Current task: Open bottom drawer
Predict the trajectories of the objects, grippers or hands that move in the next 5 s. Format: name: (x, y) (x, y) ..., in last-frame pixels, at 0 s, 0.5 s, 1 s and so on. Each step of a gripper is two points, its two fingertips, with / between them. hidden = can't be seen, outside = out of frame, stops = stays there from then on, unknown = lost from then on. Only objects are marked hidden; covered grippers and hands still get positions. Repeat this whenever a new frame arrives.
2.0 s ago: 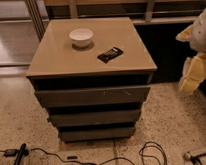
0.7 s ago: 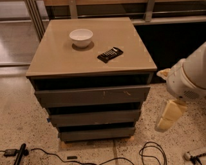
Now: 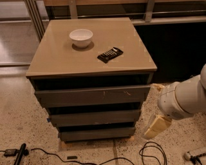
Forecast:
robot gripper with yellow fingers: (151, 85)/(145, 138) (147, 81)/(144, 133) (144, 84)/(141, 136) (139, 90)/(137, 140) (134, 97)/(132, 143) (129, 102)/(127, 145) (123, 105)/(123, 145) (125, 108)/(124, 144) (128, 112)/(127, 146) (131, 116)/(129, 148) (129, 119)/(128, 151)

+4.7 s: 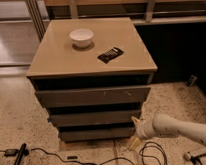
gray drawer: (97, 132) (97, 132) (97, 132) (97, 132) (97, 132) (97, 132) (97, 132) (97, 132) (97, 134) (97, 136) (97, 137)
robot gripper with yellow fingers: (132, 117)/(129, 150) (128, 119)/(128, 151) (126, 122)/(127, 153) (125, 126)/(126, 155) (122, 127)/(122, 155) (118, 126)/(119, 152) (116, 125)/(116, 149) (113, 125)/(113, 146) (112, 129)/(111, 143) (112, 134)/(112, 142) (112, 136)/(112, 142)

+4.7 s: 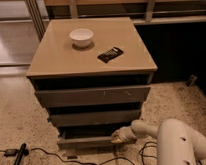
gray drawer: (97, 137) (97, 137) (97, 137) (97, 138) (97, 138) (97, 138) (97, 139) (96, 140) stops
robot gripper with yellow fingers: (112, 136)/(112, 141) (112, 136)/(112, 142) (112, 137)/(112, 143) (112, 137)/(112, 144) (112, 135)/(112, 145) (113, 136)/(112, 146) (114, 140)/(114, 146) (114, 142)/(114, 148) (116, 144)/(116, 150) stops

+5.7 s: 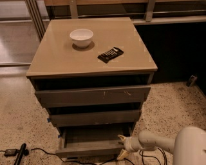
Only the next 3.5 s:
robot gripper with yellow fingers: (118, 136)/(117, 159) (117, 141)/(116, 152) (119, 146)/(119, 153) (120, 149)/(119, 156) (119, 149)/(119, 155) (120, 146)/(119, 158) (121, 143)/(119, 160) (123, 137)/(123, 164)

